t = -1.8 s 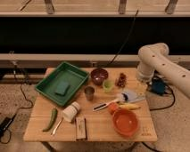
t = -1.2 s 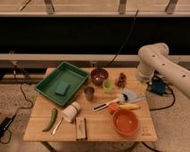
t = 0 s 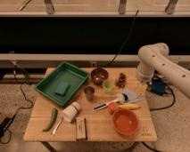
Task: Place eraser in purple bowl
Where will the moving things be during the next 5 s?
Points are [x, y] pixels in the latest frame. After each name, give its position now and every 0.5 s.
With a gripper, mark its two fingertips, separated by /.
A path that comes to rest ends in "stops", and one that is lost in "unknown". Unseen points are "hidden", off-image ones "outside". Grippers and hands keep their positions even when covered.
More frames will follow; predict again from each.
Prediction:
robot's right gripper: [138, 97]/[135, 81] [138, 97]/[135, 81] [137, 99]/[133, 82] [137, 115]/[131, 94] [131, 134]/[124, 109] [117, 139]/[109, 114] [107, 142]/[99, 118] [107, 143]/[99, 118] [104, 146]/[96, 121] outside/[80, 129] outside/[71, 133]

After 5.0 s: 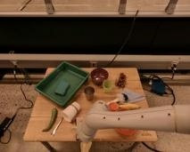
wooden eraser with black felt: [81, 129] [81, 129] [83, 128] [88, 125] [93, 123] [94, 122] stops
robot's right gripper: outside/[71, 133] outside/[69, 138] outside/[75, 134] [94, 150]/[83, 130] [100, 149]/[88, 129] [104, 145]/[93, 124] [104, 138]/[95, 116] [100, 133]/[93, 112] [100, 131]/[93, 111] [98, 130]/[94, 115] [96, 123]/[95, 120]

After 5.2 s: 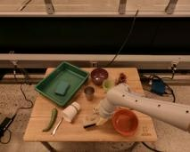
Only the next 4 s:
wooden eraser with black felt: [94, 120] [94, 109] [102, 103] [107, 101] [109, 98] [108, 87] [107, 75] [104, 72] [103, 72]
robot's right gripper: [95, 121]/[95, 119] [93, 109]/[93, 108] [105, 103]/[105, 102] [110, 102]/[109, 101] [111, 100]/[110, 99] [110, 87]/[110, 86] [108, 76]/[108, 75] [106, 74]/[106, 73] [104, 77]/[105, 69]

